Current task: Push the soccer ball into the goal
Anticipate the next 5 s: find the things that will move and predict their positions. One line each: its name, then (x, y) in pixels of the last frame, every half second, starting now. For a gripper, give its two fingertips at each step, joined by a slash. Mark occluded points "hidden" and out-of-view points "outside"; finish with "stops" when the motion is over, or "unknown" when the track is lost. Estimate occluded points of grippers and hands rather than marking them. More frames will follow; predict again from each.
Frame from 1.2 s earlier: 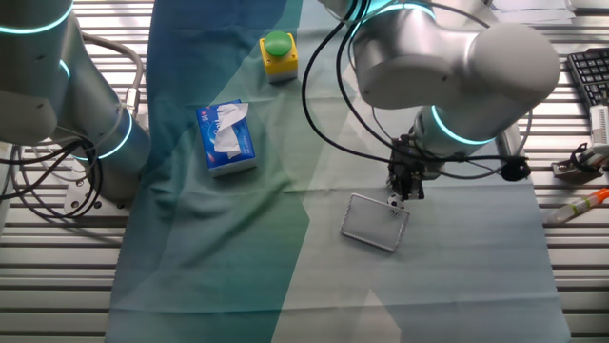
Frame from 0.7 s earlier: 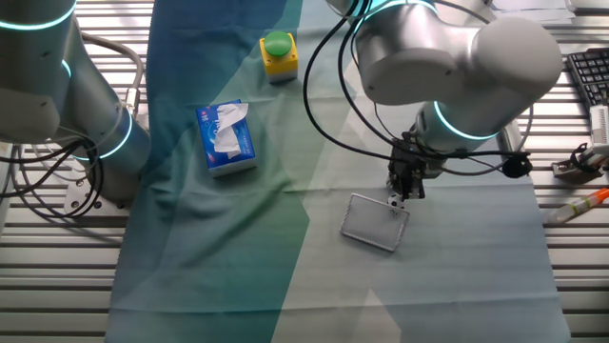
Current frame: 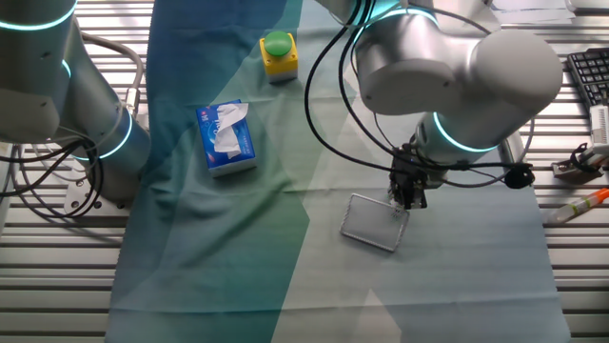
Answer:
small soccer ball: (397, 203) (398, 205) (400, 208) (399, 211) (398, 212) (396, 214) (390, 222) stops
gripper: (394, 193)/(394, 193) (392, 195)/(392, 195) (401, 190)/(401, 190) (401, 196)/(401, 196) (402, 197)/(402, 197) (405, 199)/(405, 199) (397, 203)/(397, 203) (401, 195)/(401, 195) (399, 178)/(399, 178) (378, 164)/(378, 164) (369, 147)/(369, 147)

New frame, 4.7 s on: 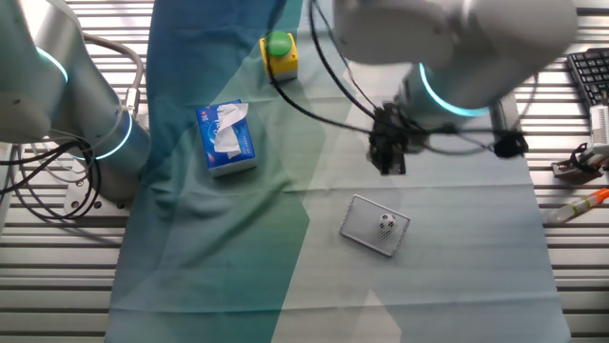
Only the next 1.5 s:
gripper: (372, 155)/(372, 155) (367, 144)/(367, 144) (360, 135)/(360, 135) (357, 130)/(357, 130)

